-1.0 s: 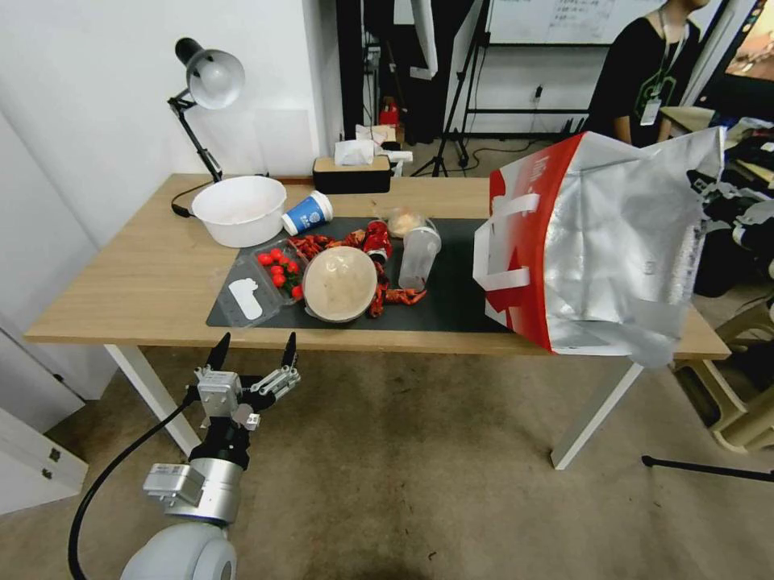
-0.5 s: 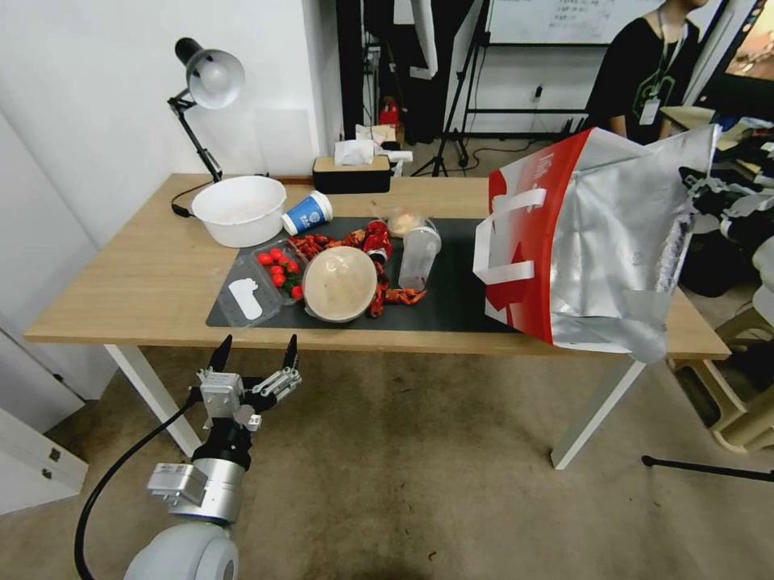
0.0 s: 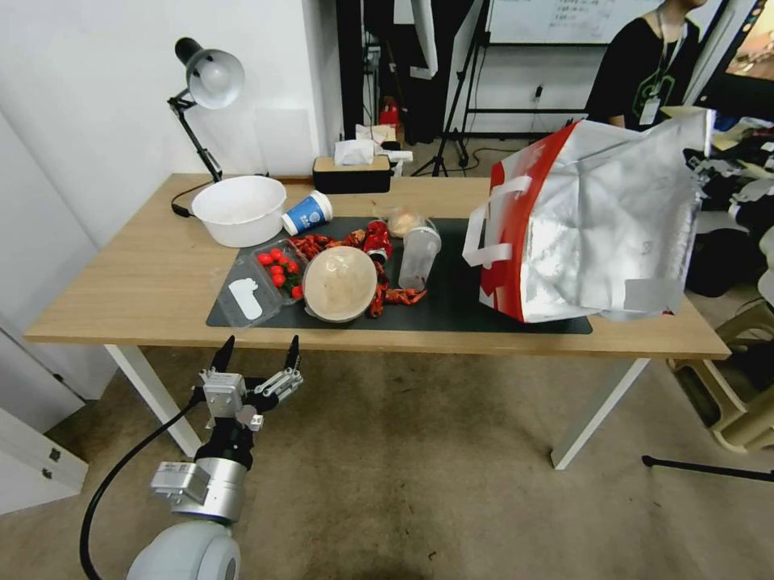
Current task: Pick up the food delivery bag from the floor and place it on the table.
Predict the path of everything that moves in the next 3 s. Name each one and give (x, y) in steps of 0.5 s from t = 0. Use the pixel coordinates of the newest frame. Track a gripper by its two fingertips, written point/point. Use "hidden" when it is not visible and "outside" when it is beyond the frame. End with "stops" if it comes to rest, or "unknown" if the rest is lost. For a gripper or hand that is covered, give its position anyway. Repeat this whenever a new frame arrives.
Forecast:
red and white delivery bag: (590, 220) (575, 206) (553, 203) stops
robot's right gripper: (699, 158)/(689, 155) (751, 131)/(700, 117) (708, 131)/(652, 124) (637, 202)/(571, 219) (644, 291)/(571, 302) (638, 327)/(565, 331) (619, 349)/(551, 350)

